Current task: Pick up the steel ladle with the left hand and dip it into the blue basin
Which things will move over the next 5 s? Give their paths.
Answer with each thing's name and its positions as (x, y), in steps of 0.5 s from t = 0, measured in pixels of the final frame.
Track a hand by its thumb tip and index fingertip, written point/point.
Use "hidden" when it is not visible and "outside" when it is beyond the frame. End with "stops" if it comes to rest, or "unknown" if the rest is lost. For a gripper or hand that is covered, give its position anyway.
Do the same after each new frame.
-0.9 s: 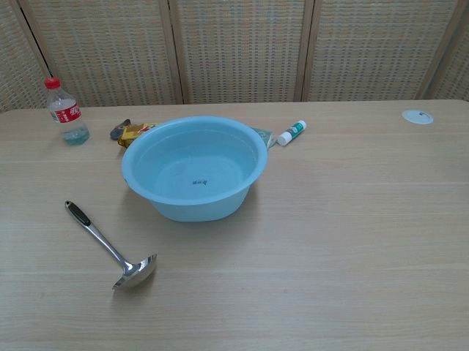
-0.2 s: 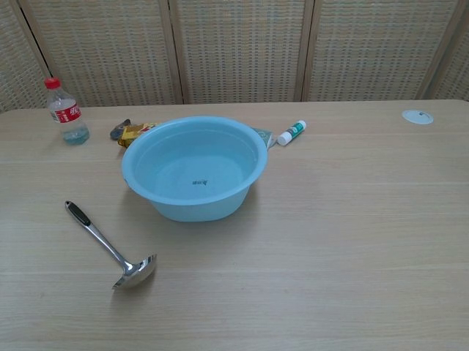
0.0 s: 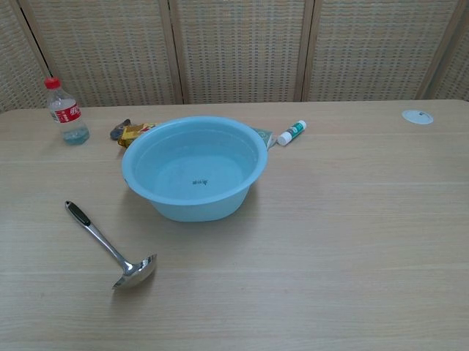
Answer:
steel ladle with black handle: (115, 252) (115, 252) (115, 252) (115, 252) (115, 253) (116, 253) (114, 254) (108, 247) (112, 226) (130, 165) (160, 139)
left robot hand: outside (16, 216)/(65, 178) (54, 219)/(79, 201) (66, 220)/(86, 207) (76, 222)/(92, 212) (82, 225)/(96, 217) (83, 226)/(93, 219) (69, 211)/(79, 203) (65, 182)/(76, 174) (74, 125)/(87, 118) (108, 101)/(118, 94)

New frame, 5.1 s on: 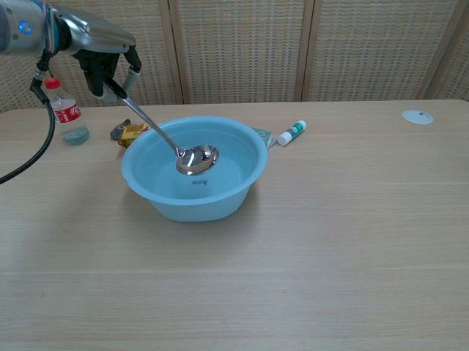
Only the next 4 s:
steel ladle with black handle: (166, 136) (190, 148) (193, 156) (197, 161) (199, 165) (194, 166) (196, 162) (196, 142) (195, 124)
left robot hand: (116, 99)/(125, 91) (146, 109)/(155, 102) (150, 116)/(160, 108) (156, 120)/(165, 114) (158, 127)/(168, 120) (155, 128)/(165, 121) (158, 122)/(168, 115) (152, 99)/(163, 91) (147, 80)/(158, 71)

